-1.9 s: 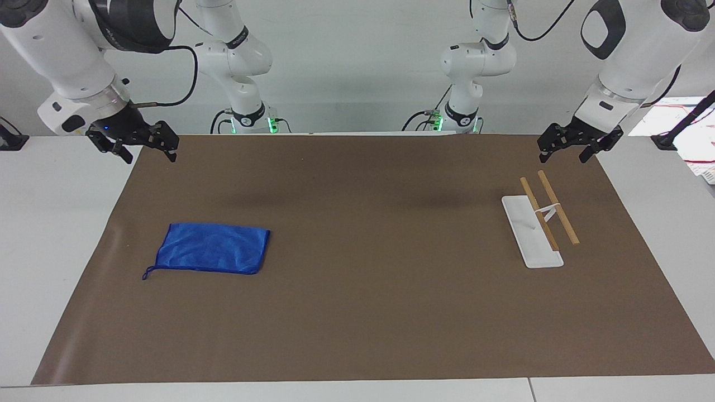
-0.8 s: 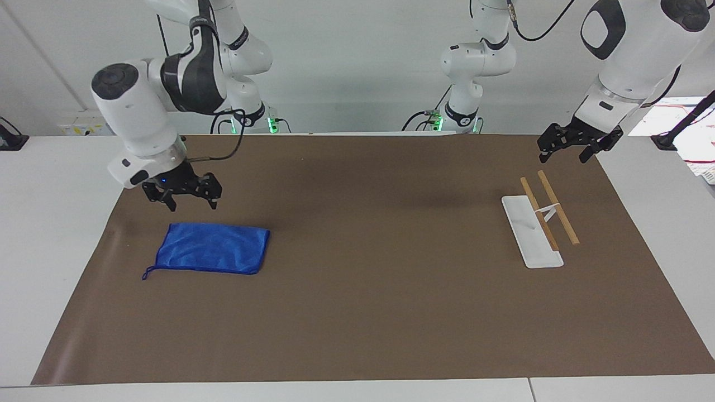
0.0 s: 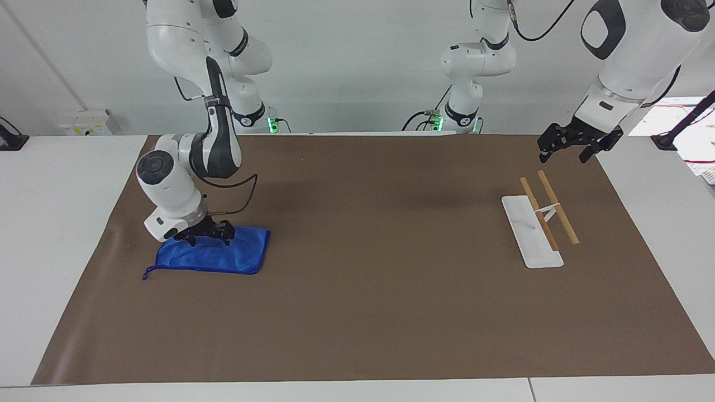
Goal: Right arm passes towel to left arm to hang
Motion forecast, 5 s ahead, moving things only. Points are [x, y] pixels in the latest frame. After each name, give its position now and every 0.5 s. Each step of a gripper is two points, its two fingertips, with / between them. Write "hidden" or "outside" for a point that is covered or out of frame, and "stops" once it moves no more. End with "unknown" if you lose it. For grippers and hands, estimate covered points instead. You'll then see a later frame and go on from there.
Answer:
blue towel: [212, 248] [212, 248] [209, 249] [210, 247] [229, 237] [295, 217] [356, 204] [405, 192] [427, 185] stops
robot's left gripper: [544, 160]/[581, 160] [544, 160]/[581, 160] [544, 160]/[581, 160] [544, 160]/[581, 160] [544, 160]/[581, 160] [544, 160]/[581, 160] [544, 160]/[581, 160] [538, 158]/[575, 159] [491, 169]/[517, 164] [453, 190]/[466, 178] [440, 210]/[446, 195]
robot's right gripper: [193, 243]/[225, 242] [197, 247]/[228, 246] [202, 248]/[218, 247] [209, 245]/[211, 245] [213, 228]/[216, 228] [284, 205]/[286, 205] [348, 191]/[349, 192] [398, 177]/[399, 178] [421, 171]/[422, 172] stops

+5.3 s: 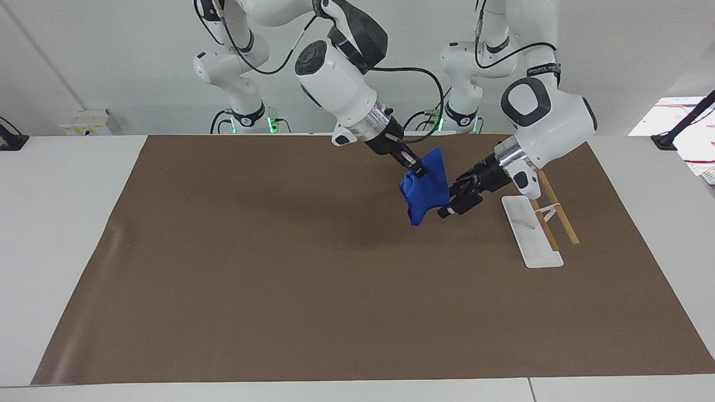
blue towel: [426, 186] [425, 188] [425, 190] [442, 206] [468, 228] [476, 216] [527, 222] [555, 217] [563, 218] [560, 220] [559, 221]
robot's left gripper: [442, 214]/[444, 197] [437, 216]/[438, 201] [436, 212]/[436, 211] [442, 212]/[442, 212] [465, 209]/[465, 208] [505, 211]/[505, 210] [554, 210]/[554, 209] [603, 199]/[603, 199] [620, 198]/[619, 198] [612, 202]/[612, 202] [612, 206]/[610, 205]
robot's right gripper: [419, 173]/[421, 174] [418, 175]/[419, 176] [417, 175]/[419, 176] [415, 175]/[419, 178] [361, 193]/[389, 201] [259, 213]/[297, 215] [178, 184]/[218, 186] [133, 145]/[175, 146] [142, 149]/[183, 150] [139, 145]/[180, 146] [132, 145]/[173, 146]

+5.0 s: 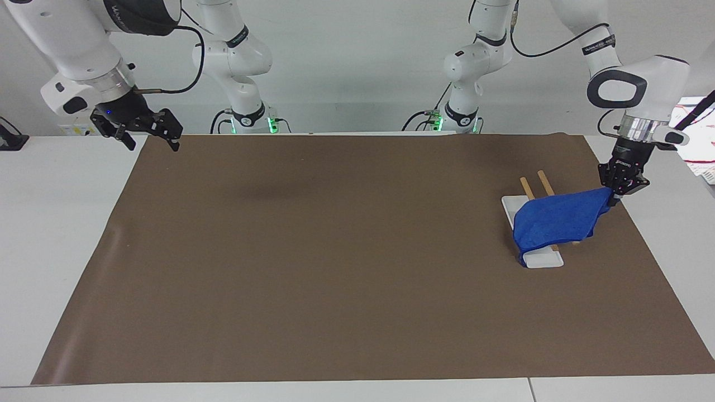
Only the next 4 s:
robot's left gripper: [612, 206]/[610, 205] [627, 208]/[606, 196] [591, 214]/[592, 198] [538, 197]/[563, 190] [551, 169]/[584, 164] [534, 158]/[569, 156] [534, 155]/[569, 153] [539, 152]/[574, 150] [540, 152]/[575, 150]

